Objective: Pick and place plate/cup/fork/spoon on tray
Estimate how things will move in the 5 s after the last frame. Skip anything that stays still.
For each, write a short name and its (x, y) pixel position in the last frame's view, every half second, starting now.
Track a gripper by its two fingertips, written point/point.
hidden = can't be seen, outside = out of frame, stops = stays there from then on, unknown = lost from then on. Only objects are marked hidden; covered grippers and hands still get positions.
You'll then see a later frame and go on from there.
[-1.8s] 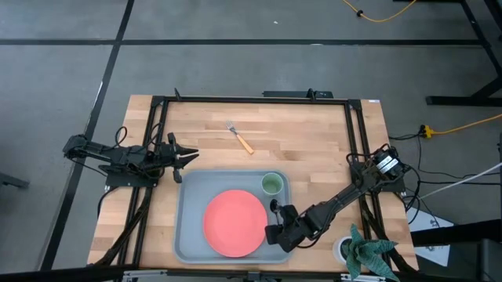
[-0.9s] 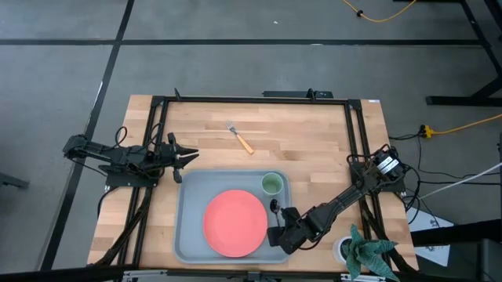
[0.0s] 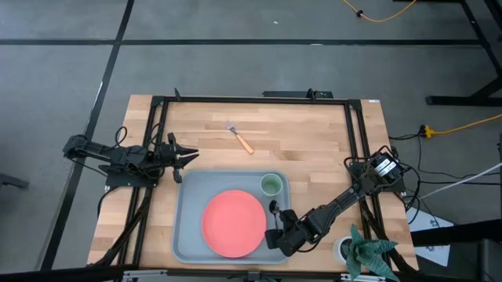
robot's right gripper: (277, 241)/(281, 240) (275, 240)/(279, 239) (277, 238)/(281, 237) (281, 232)/(285, 231) (263, 196)/(267, 193) (259, 142)/(263, 140) (252, 129)/(255, 126) (261, 146)/(263, 143) (293, 150)/(295, 147) (305, 165)/(305, 160) (314, 173)/(313, 168)

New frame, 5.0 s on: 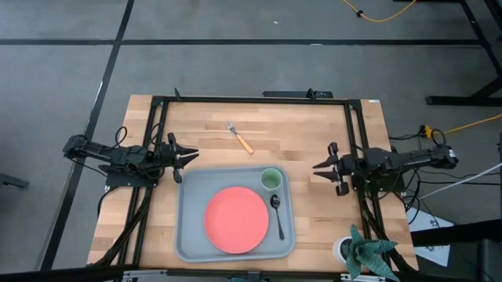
robot's left gripper: (199, 151)/(199, 154) (199, 151)/(199, 154) (199, 151)/(199, 154) (198, 151)/(199, 154) (188, 154)/(186, 158) (201, 199)/(200, 202) (195, 206)/(195, 208) (195, 207)/(195, 209) (195, 201)/(195, 203) (194, 198)/(194, 201) (213, 178)/(212, 180)

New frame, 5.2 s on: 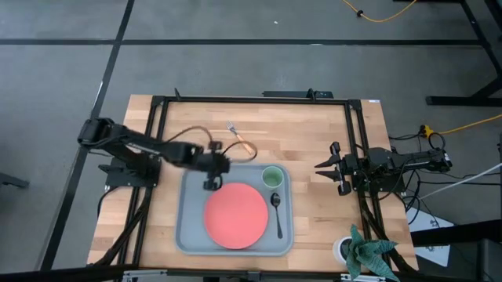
fork with wooden handle: (240, 138) (240, 138) (240, 138) (240, 138) hidden hidden hidden hidden hidden hidden (218, 136)
robot's left gripper: (226, 167)/(226, 169) (243, 143)/(243, 146) (248, 138)/(246, 142) (248, 144)/(245, 149) (250, 141)/(247, 147) (249, 145)/(246, 151) (244, 148)/(241, 151) (241, 147)/(239, 150) (232, 143)/(231, 144) (236, 128)/(237, 130) (254, 127)/(256, 127)

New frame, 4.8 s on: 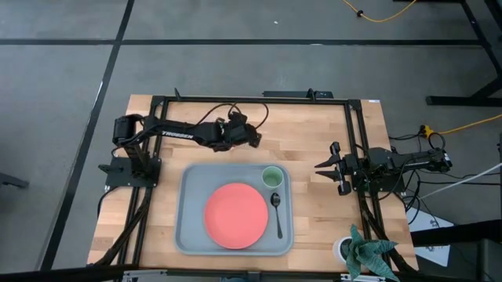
robot's left gripper: (245, 125)/(247, 126) (259, 125)/(261, 125) (260, 124)/(262, 123) (250, 129)/(251, 127) (219, 138)/(220, 136) (227, 124)/(228, 122) (234, 119)/(235, 117) (233, 111)/(234, 109) (235, 122)/(236, 120) (225, 128)/(228, 125) (222, 134)/(225, 131)

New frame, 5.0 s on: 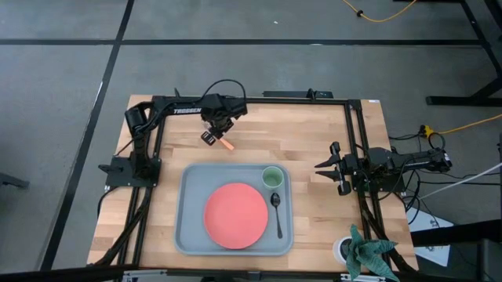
fork with wooden handle: (218, 136) (218, 136) (218, 136) (218, 136) (219, 137) (220, 138) (203, 153) (195, 180) hidden hidden hidden
robot's left gripper: (222, 134)/(225, 131) (222, 139)/(225, 135) (219, 140)/(222, 137) (221, 142)/(224, 138) (223, 145)/(225, 143) (221, 145)/(223, 144) (201, 147)/(203, 147) (191, 182)/(193, 182) (193, 205)/(195, 205) (193, 214)/(195, 213) (192, 213)/(196, 213)

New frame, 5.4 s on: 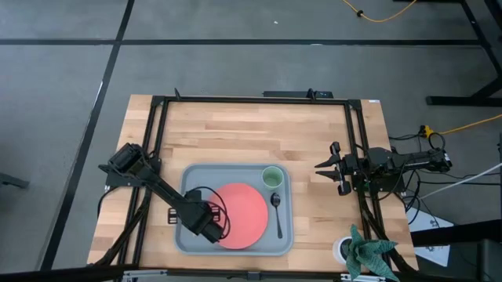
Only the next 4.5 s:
robot's left gripper: (192, 213)/(196, 212) (215, 174)/(219, 173) (234, 127)/(238, 127) (282, 115)/(286, 119) (293, 99)/(294, 104) (226, 106)/(228, 111) (196, 142)/(196, 147) (195, 153)/(195, 157) (198, 168)/(197, 173) (199, 157)/(199, 162)

